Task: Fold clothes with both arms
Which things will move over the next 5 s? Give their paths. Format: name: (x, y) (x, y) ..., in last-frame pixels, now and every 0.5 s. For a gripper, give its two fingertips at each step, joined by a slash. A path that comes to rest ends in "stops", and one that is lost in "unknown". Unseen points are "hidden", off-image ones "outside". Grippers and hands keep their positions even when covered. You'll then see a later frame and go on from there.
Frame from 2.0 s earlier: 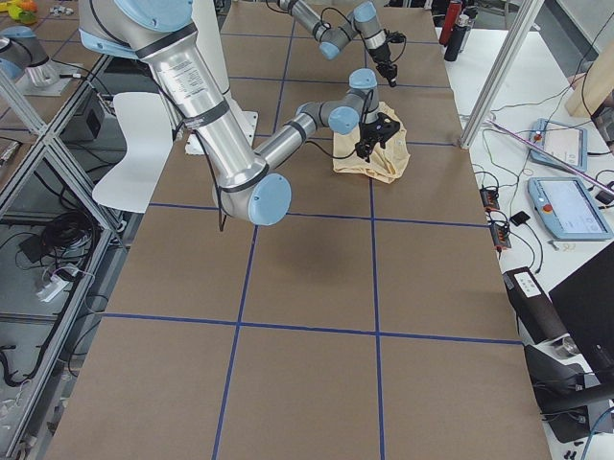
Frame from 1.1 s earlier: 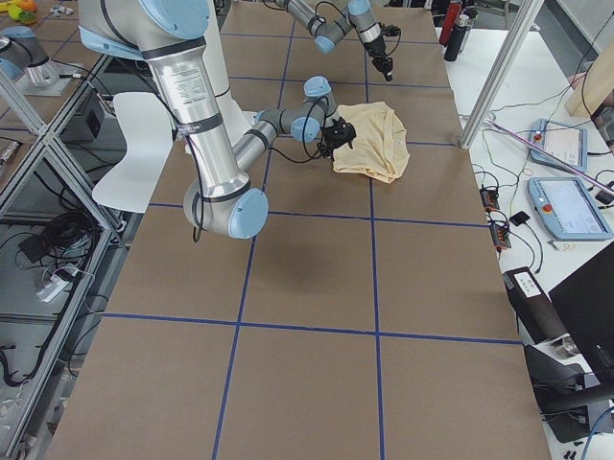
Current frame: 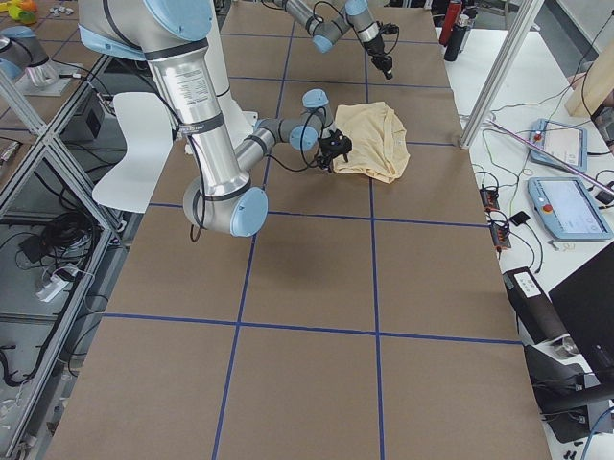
pale yellow garment: (370, 141) (370, 141) (370, 141) (341, 145) (319, 147) (307, 148) stops
robot's left gripper: (389, 78)/(391, 79) (388, 79)/(390, 79) (388, 78)/(389, 78) (381, 76)/(383, 76) (375, 77)/(376, 77) (364, 80)/(366, 81) (333, 97)/(335, 98) (317, 109)/(319, 110) stops
robot's right gripper: (346, 161)/(331, 171) (343, 164)/(336, 169) (336, 158)/(336, 158) (299, 142)/(299, 142) (258, 132)/(258, 132) (271, 130)/(257, 137) (317, 130)/(298, 141) (338, 139)/(319, 151) (339, 143)/(320, 155) (340, 146)/(321, 157) (342, 147)/(323, 159)

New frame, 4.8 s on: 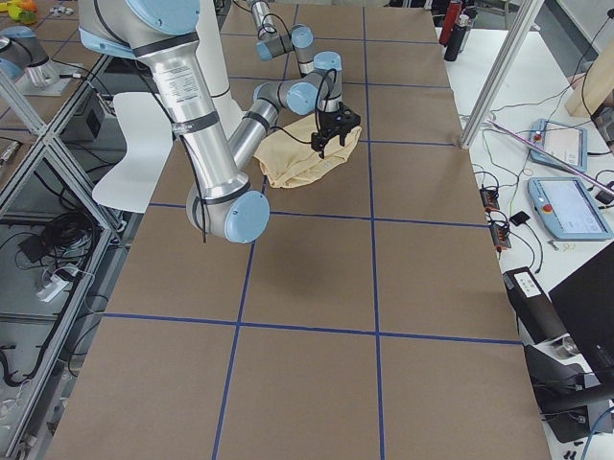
pale yellow garment: (306, 149) (306, 149) (306, 149) (306, 149) (311, 146) (326, 139) (347, 134) (359, 132) stops
robot's left gripper: (319, 109)/(321, 112) (317, 110)/(319, 113) (317, 111)/(319, 113) (318, 112)/(318, 112) (326, 108)/(326, 108) (356, 102)/(356, 102) (393, 109)/(393, 109) (406, 99)/(408, 102) (392, 88)/(394, 92) (377, 76)/(379, 79) (375, 74)/(376, 77)
robot's right gripper: (341, 146)/(322, 158) (342, 148)/(323, 160) (342, 149)/(323, 160) (342, 150)/(324, 161) (343, 149)/(325, 161) (345, 150)/(326, 161) (346, 150)/(327, 161) (353, 149)/(335, 161) (359, 143)/(342, 157) (348, 130)/(332, 145) (328, 124)/(310, 136)

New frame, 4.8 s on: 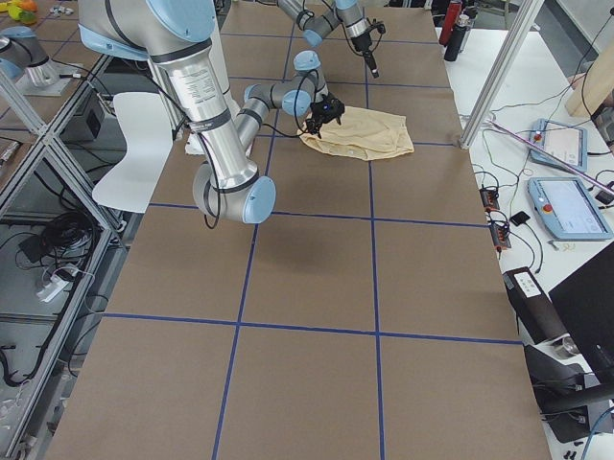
robot's left gripper: (375, 75)/(377, 78) (375, 74)/(376, 77) (374, 73)/(376, 76) (373, 71)/(375, 74) (373, 71)/(375, 75) (372, 72)/(374, 75) (362, 74)/(365, 76) (322, 89)/(329, 91) (300, 101)/(309, 104) (300, 107)/(308, 110) (301, 110)/(309, 113)
robot's right gripper: (339, 125)/(321, 138) (317, 127)/(299, 137) (312, 132)/(295, 142) (311, 135)/(297, 143) (308, 137)/(301, 141) (304, 136)/(304, 136) (300, 139)/(299, 139) stops

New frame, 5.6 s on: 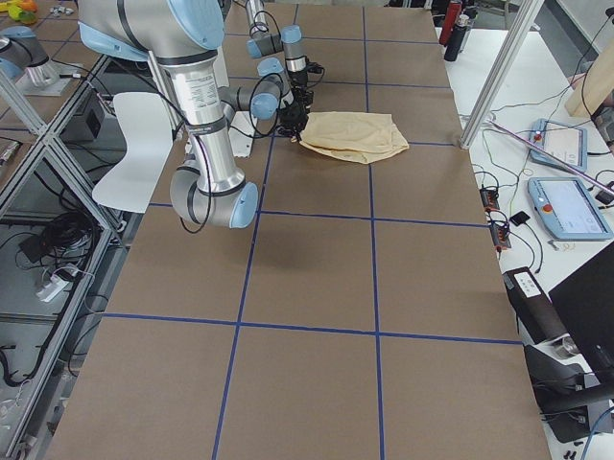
robot's left gripper: (302, 112)/(308, 114) (302, 113)/(307, 114) (304, 114)/(305, 114) (304, 111)/(304, 111) (301, 105)/(301, 105) (294, 94)/(294, 94) (310, 86)/(310, 86) (336, 86)/(336, 86) (354, 91)/(354, 91) (376, 99)/(376, 99) (391, 92)/(399, 94)
robot's right gripper: (300, 140)/(299, 140) (300, 140)/(299, 140) (300, 140)/(300, 140) (301, 139)/(300, 140) (297, 137)/(296, 137) (286, 128)/(285, 128) (303, 130)/(303, 130) (333, 130)/(332, 130) (353, 135)/(352, 135) (374, 143)/(370, 145) (402, 141)/(387, 150)

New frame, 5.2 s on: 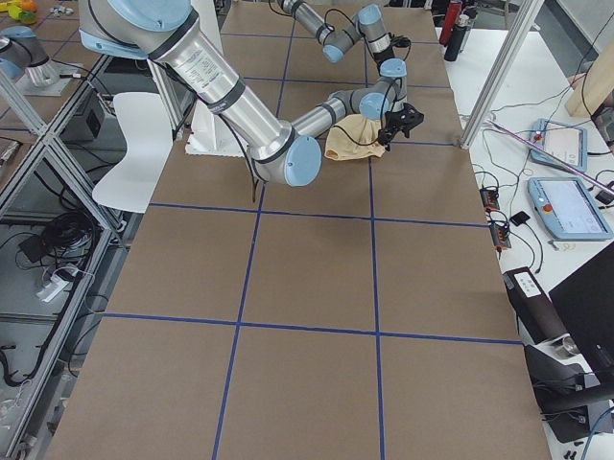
robot's left gripper: (390, 88)/(401, 90) (379, 68)/(381, 73) (372, 34)/(367, 42) (369, 1)/(360, 11) outside outside outside outside stops
robot's right gripper: (405, 138)/(388, 150) (411, 163)/(397, 179) (409, 205)/(401, 229) (400, 248)/(402, 278) (381, 270)/(389, 303) (374, 274)/(383, 306) (368, 270)/(376, 302) (345, 272)/(351, 304) (332, 273)/(339, 305) (331, 275)/(337, 307) (341, 281)/(343, 313)

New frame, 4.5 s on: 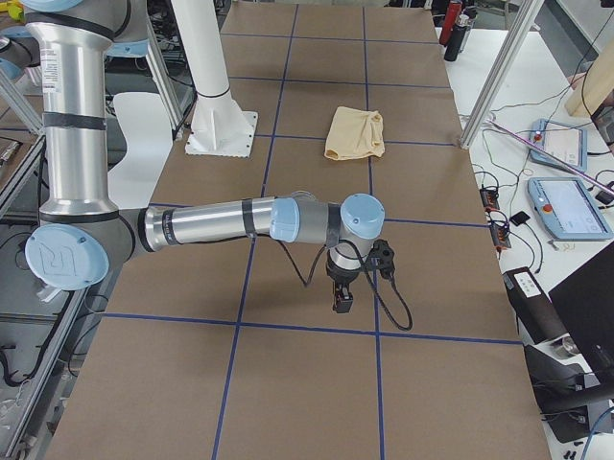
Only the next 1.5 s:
robot's right gripper: (331, 275)/(337, 307) (340, 281)/(343, 313) (349, 287)/(350, 320) (348, 286)/(349, 319)

